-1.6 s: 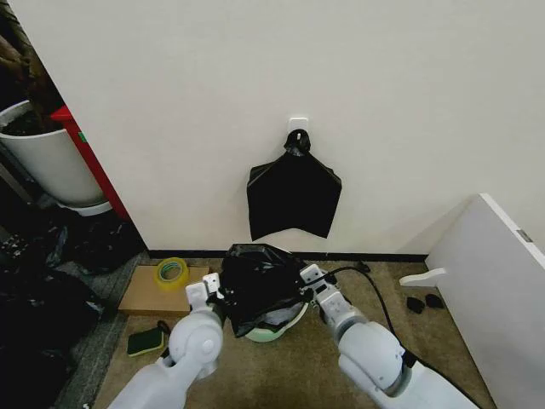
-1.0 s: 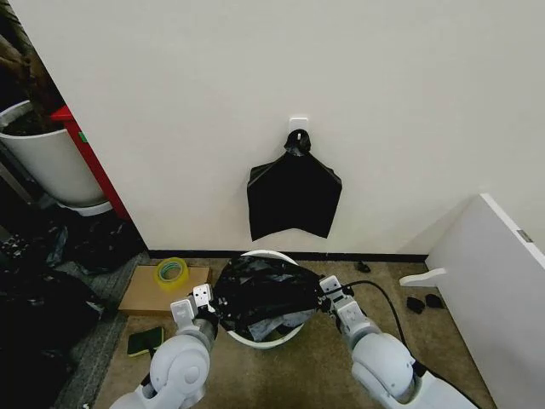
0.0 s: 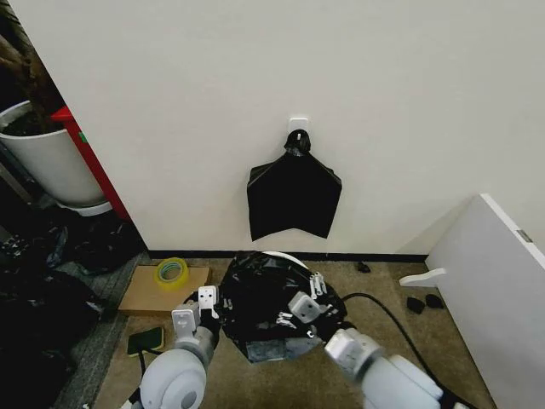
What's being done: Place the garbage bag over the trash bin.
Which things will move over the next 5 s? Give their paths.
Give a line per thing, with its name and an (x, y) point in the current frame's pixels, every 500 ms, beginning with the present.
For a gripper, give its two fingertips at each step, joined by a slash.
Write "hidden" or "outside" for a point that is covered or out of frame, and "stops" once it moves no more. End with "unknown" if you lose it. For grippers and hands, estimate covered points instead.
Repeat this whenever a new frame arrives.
black garbage bag: (276, 305) (277, 309) (279, 313) (279, 315) (279, 316) (278, 317) (274, 318) (273, 317) (273, 315) (275, 314) (279, 305)
green trash bin with white rim: (272, 306) (274, 309) (275, 312) (275, 314) (273, 316) (274, 318) (272, 320) (272, 320) (273, 319) (274, 317) (276, 310)
robot's right gripper: (294, 271)/(272, 297) (279, 281)/(265, 302) (273, 289)/(271, 292) (267, 275)/(267, 275) (300, 257)/(300, 257) (315, 270)/(315, 270) (328, 251)/(316, 257) (325, 273)/(293, 291) (317, 286)/(304, 294) (318, 289)/(318, 289) (334, 294)/(334, 294)

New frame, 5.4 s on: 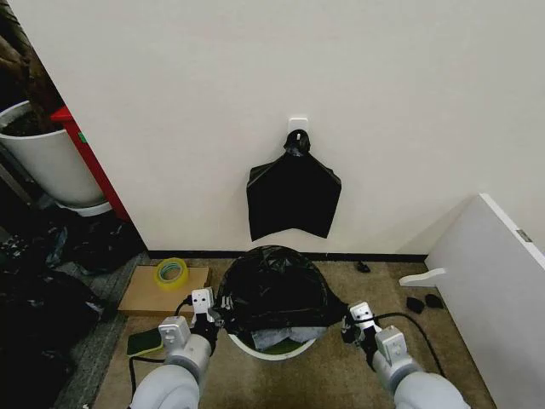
black garbage bag: (278, 298) (267, 298) (264, 300) (266, 301) (267, 302) (267, 303) (267, 303) (268, 302) (264, 299) (261, 294) (273, 295)
green trash bin with white rim: (274, 304) (265, 303) (263, 304) (266, 306) (267, 306) (266, 305) (266, 303) (267, 302) (264, 299) (261, 295) (273, 296)
robot's left gripper: (229, 287)/(230, 286) (226, 292)/(227, 292) (217, 294)/(217, 294) (224, 296)/(225, 296) (226, 295)/(226, 295) (226, 295)/(227, 295) (224, 295)/(225, 295) (225, 297)/(226, 297) (222, 297)/(222, 297) (218, 287)/(218, 287) (220, 277)/(220, 277)
robot's right gripper: (335, 307)/(335, 307) (340, 303)/(329, 307) (332, 309)/(300, 330) (298, 306)/(271, 341) (287, 325)/(276, 341) (281, 336)/(281, 336) (274, 370)/(274, 371) (286, 356)/(286, 356) (289, 367)/(287, 373) (302, 352)/(286, 382) (291, 324)/(282, 330)

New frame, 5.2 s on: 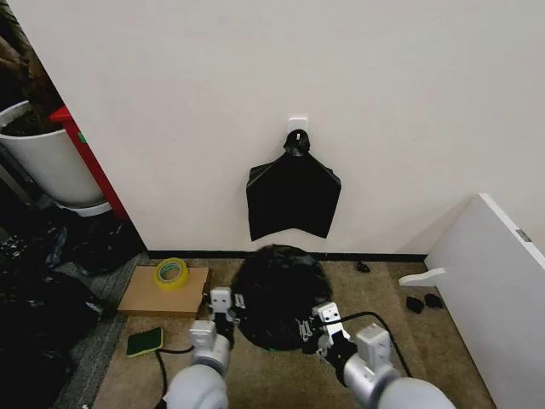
black garbage bag: (281, 297) (294, 306) (292, 309) (291, 309) (293, 312) (295, 314) (296, 315) (298, 315) (298, 314) (282, 314) (281, 310)
green trash bin with white rim: (281, 298) (293, 307) (292, 311) (291, 311) (293, 313) (294, 314) (295, 316) (297, 316) (296, 316) (281, 316) (280, 313)
robot's left gripper: (237, 281)/(238, 281) (252, 285)/(253, 285) (249, 287)/(250, 287) (248, 287)/(248, 287) (252, 289)/(253, 290) (252, 287)/(252, 287) (252, 286)/(252, 286) (252, 287)/(253, 287) (252, 288)/(253, 288) (238, 295)/(239, 295) (244, 302)/(245, 302)
robot's right gripper: (292, 311)/(291, 312) (279, 301)/(278, 301) (282, 301)/(282, 301) (282, 301)/(281, 301) (275, 296)/(274, 296) (277, 301)/(276, 301) (281, 302)/(281, 303) (283, 294)/(283, 294) (278, 295)/(278, 295) (282, 285)/(271, 290) (338, 265)/(304, 274)

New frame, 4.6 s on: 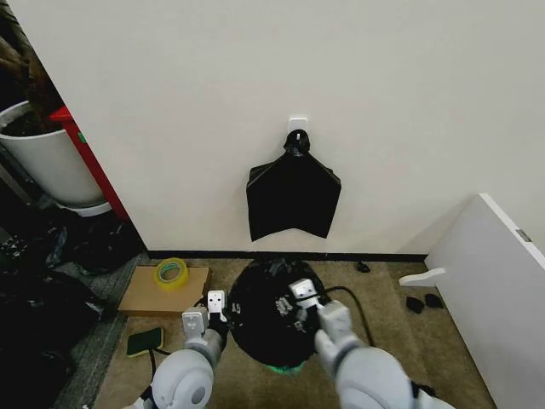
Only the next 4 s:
robot's left gripper: (239, 300)/(240, 300) (244, 303)/(245, 302) (238, 299)/(244, 297) (225, 296)/(249, 291) (194, 265)/(233, 268) (162, 280)/(207, 282) (164, 292)/(209, 294) (162, 301)/(206, 303) (163, 296)/(207, 299)
robot's right gripper: (292, 277)/(277, 284) (343, 268)/(305, 276) (347, 274)/(307, 281) (350, 271)/(310, 277) (388, 271)/(347, 269) (416, 288)/(372, 285) (410, 294)/(365, 291) (396, 284)/(351, 285) (383, 281)/(339, 282)

